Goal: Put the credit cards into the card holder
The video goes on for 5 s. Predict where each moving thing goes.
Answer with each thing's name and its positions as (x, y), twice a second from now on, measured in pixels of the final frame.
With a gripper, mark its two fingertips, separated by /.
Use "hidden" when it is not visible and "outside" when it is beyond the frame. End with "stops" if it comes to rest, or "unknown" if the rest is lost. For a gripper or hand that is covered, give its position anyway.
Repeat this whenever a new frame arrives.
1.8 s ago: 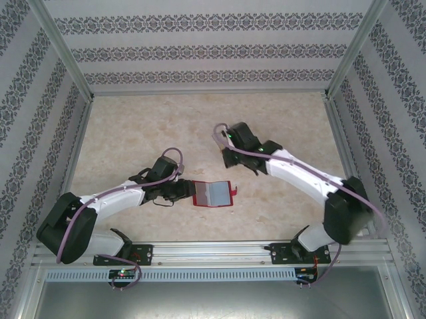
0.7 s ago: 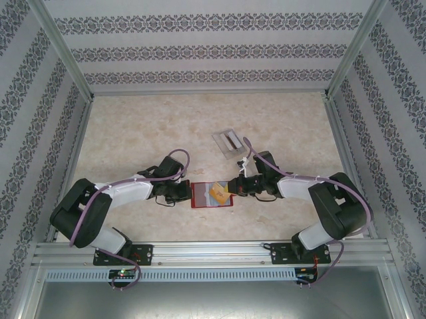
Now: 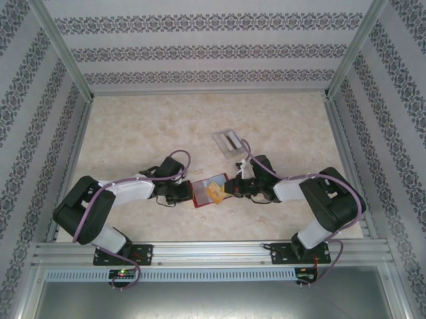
orange credit card: (215, 193) (212, 190) (210, 188) (209, 189) (207, 190) (206, 191) (206, 193) stops
robot's right gripper: (221, 190)/(222, 190) (219, 189)/(219, 189) (215, 186)/(216, 186) (213, 186)/(215, 187) (215, 190)/(215, 190) (211, 191)/(212, 191) (213, 194)/(215, 194) (210, 195)/(211, 196) stops

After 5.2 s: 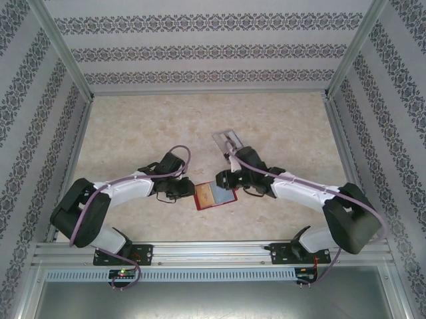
robot's left gripper: (190, 194)/(194, 193) (174, 180)/(184, 178) (157, 180)/(179, 177) (155, 181)/(178, 179) (155, 182)/(178, 180) (156, 184)/(179, 182) (158, 184)/(180, 182) (158, 185)/(180, 182) (159, 184)/(181, 182) (167, 184)/(189, 183) (173, 185)/(193, 184)
robot's right gripper: (216, 181)/(220, 180) (226, 141)/(234, 139) (223, 141)/(232, 136) (228, 143)/(236, 138) (233, 138)/(238, 134) (233, 136)/(235, 134) (231, 138)/(237, 134) (234, 137)/(239, 132) (236, 135)/(236, 135) stops

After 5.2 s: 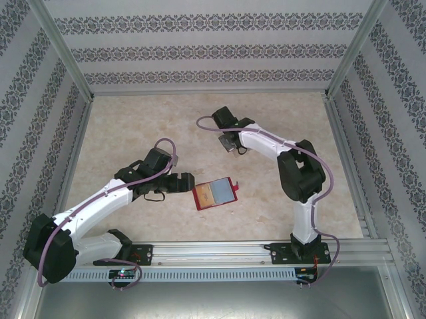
robot's left gripper: (173, 186)/(192, 184) (172, 186)/(192, 185) (177, 194)/(195, 192) (180, 194)/(196, 192) (183, 194)/(197, 192) (184, 194)/(196, 191) (184, 193)/(196, 191) (184, 195)/(196, 192) (185, 195)/(197, 192) (184, 190)/(195, 188) (173, 185)/(184, 181)
robot's right gripper: (235, 139)/(236, 139) (234, 144)/(241, 140) (226, 194)/(235, 192) (222, 196)/(231, 195) (218, 196)/(226, 195) (206, 192)/(211, 193) (214, 191)/(222, 191) (215, 194)/(223, 194) (207, 194)/(213, 194) (198, 191)/(204, 192) (183, 200)/(188, 200)

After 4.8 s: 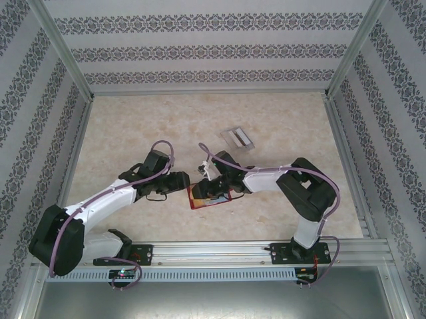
orange credit card: hidden hidden hidden hidden hidden hidden hidden hidden hidden (226, 173) (215, 188)
robot's left gripper: (177, 186)/(188, 183) (169, 185)/(181, 180) (168, 184)/(182, 178) (158, 183)/(177, 177) (157, 184)/(176, 179) (157, 184)/(176, 179) (154, 183)/(174, 177) (161, 184)/(178, 180) (169, 185)/(184, 181) (179, 194)/(190, 190) (184, 198)/(193, 195)
robot's right gripper: (191, 197)/(197, 198) (181, 191)/(186, 191) (229, 152)/(246, 149) (232, 136)/(246, 131) (233, 140)/(245, 132) (243, 135)/(249, 130) (245, 133)/(246, 133) (243, 133)/(244, 132) (245, 136)/(246, 136) (225, 175)/(226, 175) (219, 186)/(219, 186)

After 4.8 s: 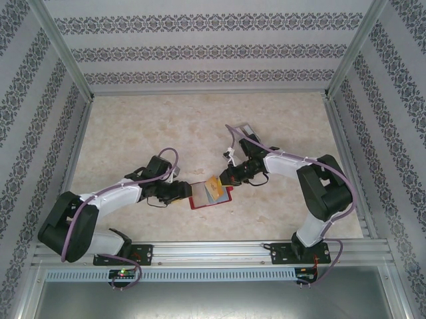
orange credit card: (214, 187) (215, 190) (215, 192) (210, 192) (205, 193) (199, 193) (196, 195) stops
robot's left gripper: (182, 198)/(192, 195) (185, 197)/(193, 195) (184, 196)/(191, 194) (184, 196)/(189, 195) (185, 196)/(187, 195) (185, 196)/(187, 195) (183, 195)/(186, 194) (183, 189)/(187, 188) (180, 193)/(186, 192) (181, 197)/(186, 196) (181, 197)/(186, 196)
robot's right gripper: (219, 184)/(219, 184) (222, 189)/(222, 189) (221, 190)/(221, 190) (216, 190)/(216, 191) (212, 187)/(212, 188) (205, 191)/(205, 191) (198, 195)/(201, 195) (208, 188)/(215, 188) (212, 192)/(220, 192) (209, 196)/(216, 196) (205, 195)/(210, 195)

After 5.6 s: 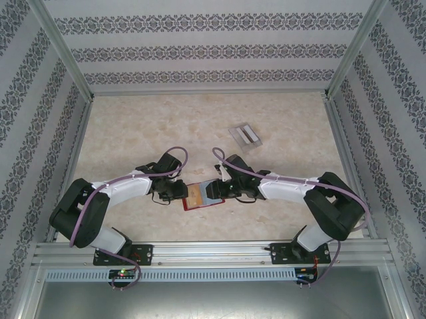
robot's left gripper: (181, 197)/(186, 196) (181, 197)/(186, 196) (181, 197)/(186, 196) (182, 196)/(186, 196) (180, 194)/(184, 194) (175, 191)/(180, 191) (176, 191)/(181, 190) (177, 190)/(182, 189) (177, 189)/(183, 187) (162, 175)/(177, 173) (156, 181)/(174, 180)
robot's right gripper: (207, 194)/(216, 193) (211, 197)/(219, 196) (209, 196)/(215, 196) (209, 195)/(214, 195) (206, 194)/(210, 194) (201, 193)/(201, 193) (195, 194)/(199, 194) (195, 194)/(197, 194) (205, 184)/(209, 184) (236, 137)/(246, 135) (242, 139)/(254, 134)

